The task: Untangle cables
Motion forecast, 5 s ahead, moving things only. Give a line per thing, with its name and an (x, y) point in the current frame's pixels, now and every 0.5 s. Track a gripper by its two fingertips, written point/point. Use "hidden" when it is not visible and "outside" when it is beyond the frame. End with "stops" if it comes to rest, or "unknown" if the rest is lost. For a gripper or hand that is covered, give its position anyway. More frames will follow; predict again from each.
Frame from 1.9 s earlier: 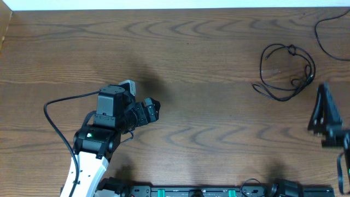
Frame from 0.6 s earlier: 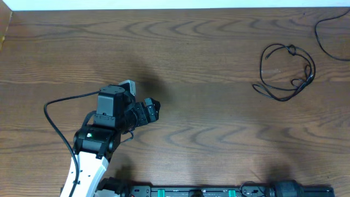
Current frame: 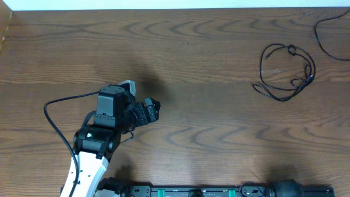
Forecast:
robot's right gripper: outside outside outside (326, 177)/outside (280, 88)/(330, 76) (277, 67)/(319, 59) (269, 83)/(305, 78) (272, 99)/(300, 103) (281, 99)/(308, 108) (288, 103)/(315, 113) (279, 106)/(306, 115)

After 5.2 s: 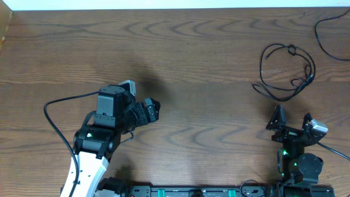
robot's left gripper: (137, 109)/(159, 104) (137, 109)/(159, 104) (137, 109)/(159, 104) (131, 112)/(154, 106) (117, 126)/(140, 120) (110, 114)/(135, 113) (108, 109)/(133, 109) stops

